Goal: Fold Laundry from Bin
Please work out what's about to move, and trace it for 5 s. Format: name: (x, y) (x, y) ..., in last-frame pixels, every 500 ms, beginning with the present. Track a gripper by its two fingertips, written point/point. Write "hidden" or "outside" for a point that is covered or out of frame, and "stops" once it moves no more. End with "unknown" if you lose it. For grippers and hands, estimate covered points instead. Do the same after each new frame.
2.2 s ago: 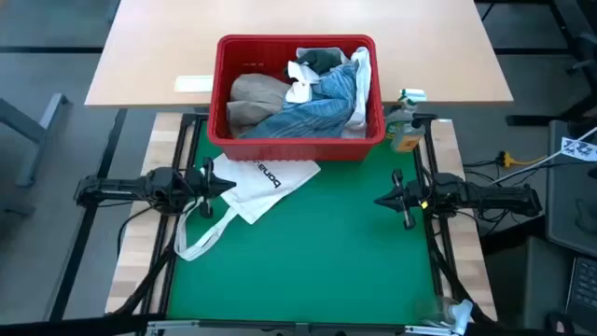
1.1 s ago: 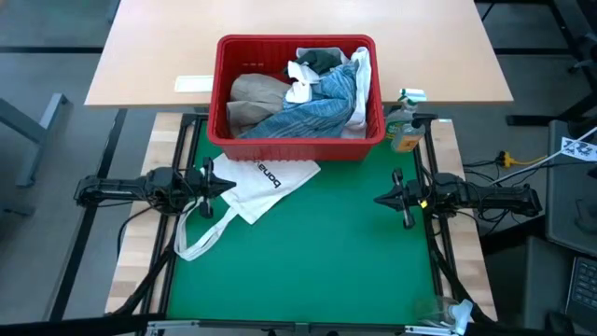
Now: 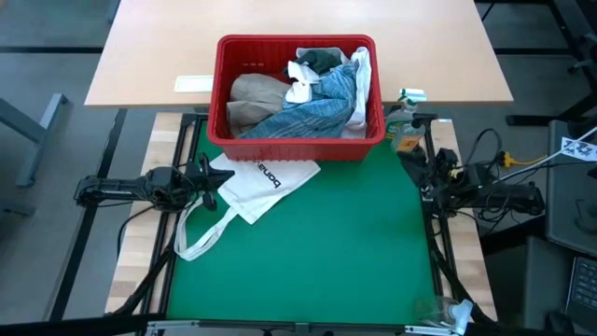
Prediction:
blue striped shirt: (312, 110) (312, 110) (312, 110) (312, 110) (312, 110) (311, 109) (308, 105) (305, 102) (304, 97) (305, 90) (309, 79)
robot's left gripper: (235, 173)/(235, 173) (235, 173)/(235, 173) (235, 171)/(235, 171) (235, 170)/(235, 170) (235, 170)/(235, 171) (235, 170)/(235, 170) (235, 171)/(235, 171) (225, 160)/(225, 160) (213, 145)/(214, 149) (211, 131)/(213, 135) (227, 127)/(230, 132)
robot's right gripper: (400, 161)/(397, 152) (383, 133)/(390, 120) (366, 90)/(380, 79) (338, 72)/(350, 63) (329, 86)/(340, 78) (335, 94)/(344, 87) (339, 89)/(340, 88) (328, 57)/(328, 57) (326, 40)/(326, 40) (320, 21)/(320, 21) (327, 3)/(327, 3)

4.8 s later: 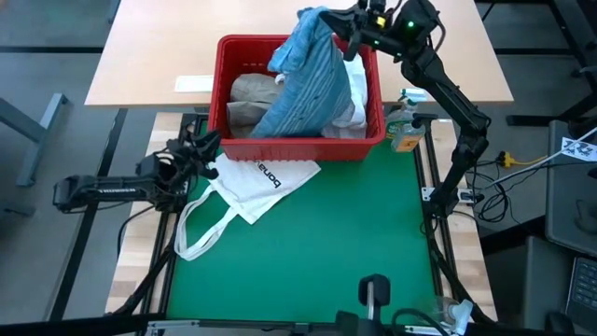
blue striped shirt: (307, 83) (312, 74) (313, 74) (313, 75) (313, 76) (313, 76) (313, 76) (313, 75) (313, 73) (317, 68) (325, 81)
robot's left gripper: (220, 130)/(223, 135) (242, 122)/(246, 127) (271, 116)/(275, 122) (283, 127)/(287, 133) (279, 120)/(283, 124) (277, 115)/(281, 119) (281, 120)/(288, 129) (286, 128)/(291, 138) (292, 126)/(297, 136) (302, 120)/(302, 121) (276, 109)/(276, 109)
robot's right gripper: (323, 7)/(323, 7) outside (333, 4)/(333, 4) (332, 5)/(332, 5) (332, 7)/(332, 7) (332, 7)/(332, 7) (332, 7)/(332, 7) (332, 6)/(332, 6) (332, 6)/(332, 6) outside outside

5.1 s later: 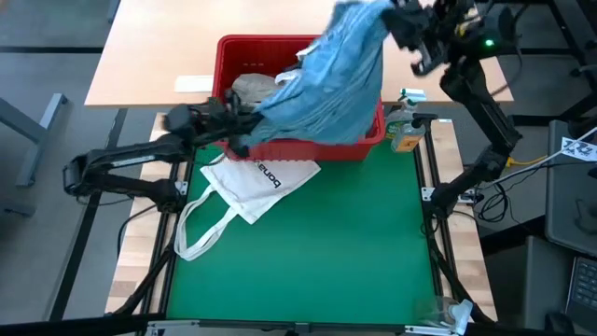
blue striped shirt: (326, 86) (292, 148) (267, 196) (281, 203) (291, 204) (296, 202) stops
robot's left gripper: (266, 110)/(266, 111) (220, 138)/(220, 138) (203, 173)/(203, 173) (226, 177)/(226, 177) (252, 174)/(253, 174) (258, 173)/(258, 174) (256, 168)/(258, 170) (256, 167)/(257, 172) (252, 208)/(252, 213) (255, 236)/(253, 246) (258, 260)/(254, 270)
robot's right gripper: (382, 5)/(382, 5) (359, 90)/(359, 90) (343, 151)/(343, 151) (354, 171)/(354, 170) (359, 150)/(359, 150) (363, 138)/(363, 138) (368, 126)/(369, 125) stops

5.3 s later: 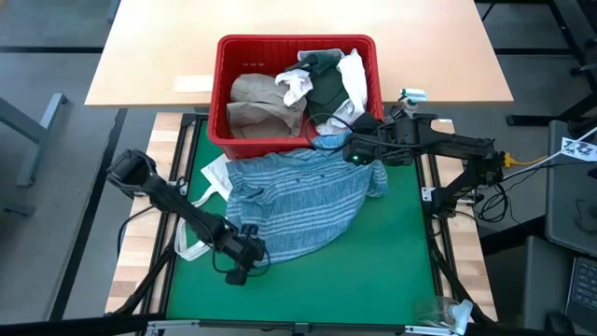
blue striped shirt: (299, 201) (298, 203) (296, 205) (291, 211) (291, 212) (291, 212) (291, 212) (291, 212) (292, 212) (295, 210) (298, 214)
robot's left gripper: (258, 258)/(256, 268) (260, 256)/(258, 263) (253, 267)/(253, 267) (242, 271)/(242, 271) (239, 271)/(239, 271) (240, 270)/(240, 270) (240, 270)/(240, 270) (240, 270)/(240, 270) (243, 267)/(243, 267) (237, 247)/(237, 247) (218, 245)/(218, 245)
robot's right gripper: (368, 126)/(369, 125) (366, 128)/(371, 123) (361, 150)/(367, 140) (371, 201)/(374, 191) (381, 224)/(384, 215) (377, 219)/(378, 210) (376, 216)/(377, 207) (377, 215)/(377, 215) (376, 218)/(376, 218) (382, 229)/(382, 229) (400, 222)/(400, 222)

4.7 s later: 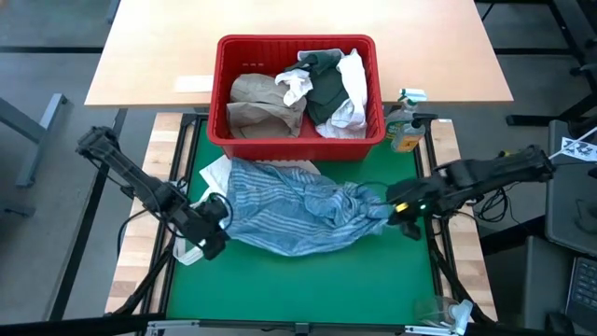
blue striped shirt: (296, 209) (299, 217) (299, 228) (295, 251) (296, 252) (298, 257) stops
robot's left gripper: (228, 239)/(228, 239) (217, 249)/(217, 249) (222, 280)/(222, 280) (208, 308)/(208, 308) (215, 303)/(216, 306) (216, 302)/(218, 307) (231, 291)/(232, 296) (279, 245)/(280, 251) (302, 221)/(303, 227) (309, 235)/(308, 241) (310, 230)/(310, 237)
robot's right gripper: (389, 224)/(389, 224) (406, 225)/(406, 225) (406, 238)/(406, 238) (412, 263)/(412, 263) (415, 273)/(415, 271) (407, 270)/(408, 263) (347, 243)/(347, 234) (335, 240)/(335, 232) stops

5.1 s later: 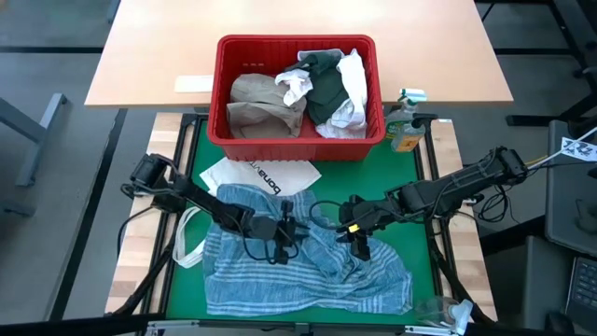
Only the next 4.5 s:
blue striped shirt: (298, 257) (298, 257) (298, 256) (297, 252) (294, 243) (294, 245) (296, 246) (299, 249) stops
robot's left gripper: (311, 229)/(310, 235) (312, 227)/(311, 233) (316, 231)/(316, 231) (331, 186)/(331, 186) (342, 167)/(342, 167) (339, 175)/(339, 175) (336, 175)/(336, 175) (336, 173)/(336, 174) (337, 177)/(337, 177) (338, 207)/(338, 207)
robot's right gripper: (337, 240)/(337, 232) (337, 240)/(337, 232) (337, 240)/(337, 232) (345, 224)/(346, 215) (364, 203)/(367, 196) (363, 221)/(367, 214) (380, 248)/(384, 243) (406, 278)/(409, 273) (406, 282)/(408, 276) (370, 240)/(372, 233)

